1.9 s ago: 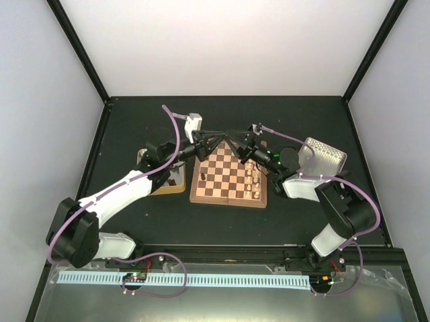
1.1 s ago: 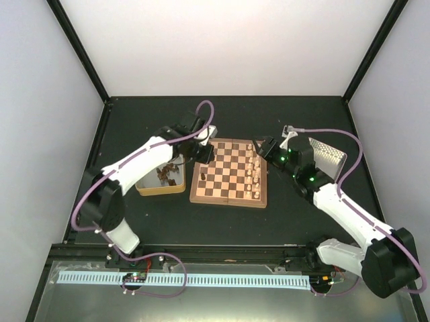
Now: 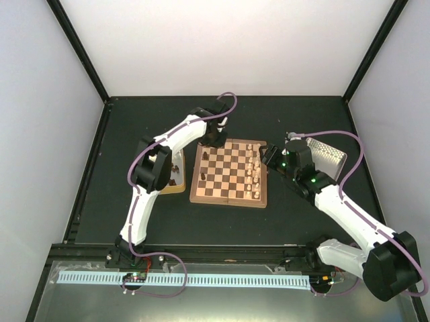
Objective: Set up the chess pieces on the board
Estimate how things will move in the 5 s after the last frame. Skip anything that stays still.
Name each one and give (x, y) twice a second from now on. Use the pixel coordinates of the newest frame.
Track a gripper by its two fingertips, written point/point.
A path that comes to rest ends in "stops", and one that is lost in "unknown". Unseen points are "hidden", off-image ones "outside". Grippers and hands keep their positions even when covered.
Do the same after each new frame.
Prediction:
left gripper: (214, 146)/(217, 144) (214, 146)/(217, 144) (214, 143)/(218, 141) (214, 138)/(219, 136) (180, 155)/(185, 153) (161, 168)/(165, 165) (158, 167)/(162, 164) (159, 163)/(161, 160) (181, 156)/(183, 154) (201, 153)/(204, 151) (214, 151)/(217, 149)

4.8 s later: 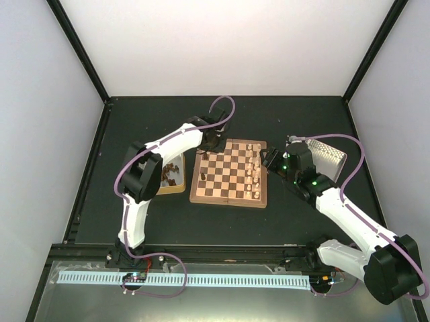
left gripper: (214, 151)/(217, 149) (213, 152)/(216, 150) (212, 153)/(216, 151) (212, 153)/(216, 151) (212, 152)/(216, 150) (207, 154)/(212, 151) (194, 160)/(198, 158) (180, 166)/(184, 164) (182, 166)/(185, 164) (193, 161)/(196, 159) (206, 158)/(209, 156)

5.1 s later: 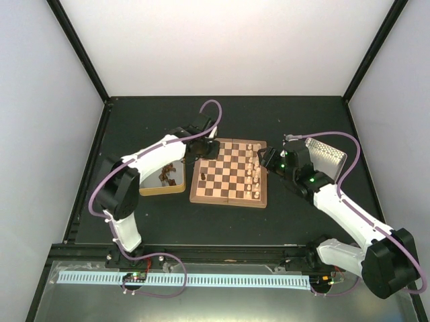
left gripper: (212, 158)/(214, 156) (212, 159)/(214, 157) (211, 160)/(214, 158) (211, 160)/(215, 158) (208, 156)/(213, 154) (193, 162)/(197, 160) (174, 173)/(179, 170) (164, 178)/(168, 175) (165, 176)/(169, 172) (166, 176)/(169, 173) (165, 170)/(168, 168)

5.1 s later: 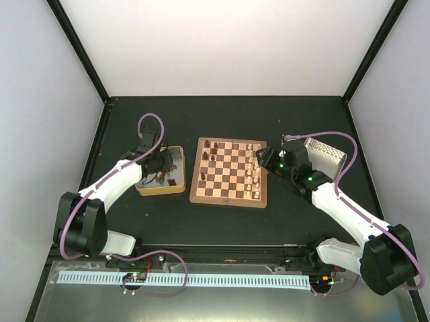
left gripper: (165, 169)/(168, 167) (196, 164)/(198, 161) (212, 167)/(215, 165) (211, 166)/(214, 164) (210, 167)/(214, 164) (196, 170)/(200, 167) (180, 173)/(184, 170) (167, 175)/(171, 172) (167, 173)/(170, 171) (172, 165)/(175, 163) (190, 166)/(193, 164)

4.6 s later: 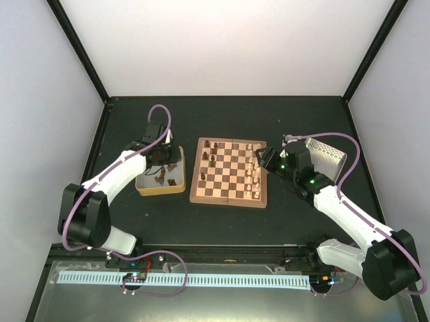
left gripper: (174, 162)/(177, 160) (196, 168)/(198, 166) (210, 173)/(213, 171) (211, 171)/(214, 169) (211, 170)/(216, 167) (194, 172)/(198, 169) (170, 176)/(174, 172) (169, 178)/(173, 175) (169, 182)/(173, 179) (169, 177)/(172, 174) (176, 170)/(177, 167)
right gripper: (257, 159)/(255, 150) (257, 159)/(255, 150) (258, 159)/(256, 150) (258, 159)/(257, 150) (259, 158)/(257, 149) (260, 166)/(257, 157) (261, 175)/(257, 167) (262, 174)/(259, 166) (261, 176)/(258, 168) (261, 172)/(257, 164) (250, 169)/(248, 164)

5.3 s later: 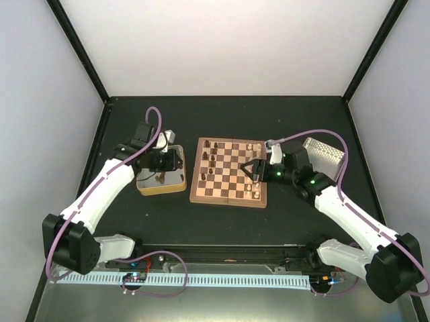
left gripper: (181, 167)/(181, 164) (196, 173)/(196, 170) (204, 177)/(204, 174) (199, 174)/(199, 171) (201, 148)/(203, 146) (204, 148)/(206, 146) stops
right gripper: (242, 168)/(241, 165) (221, 186)/(228, 177) (205, 191)/(212, 180) (224, 189)/(219, 180) (244, 185)/(242, 173) (250, 188)/(248, 176) stops

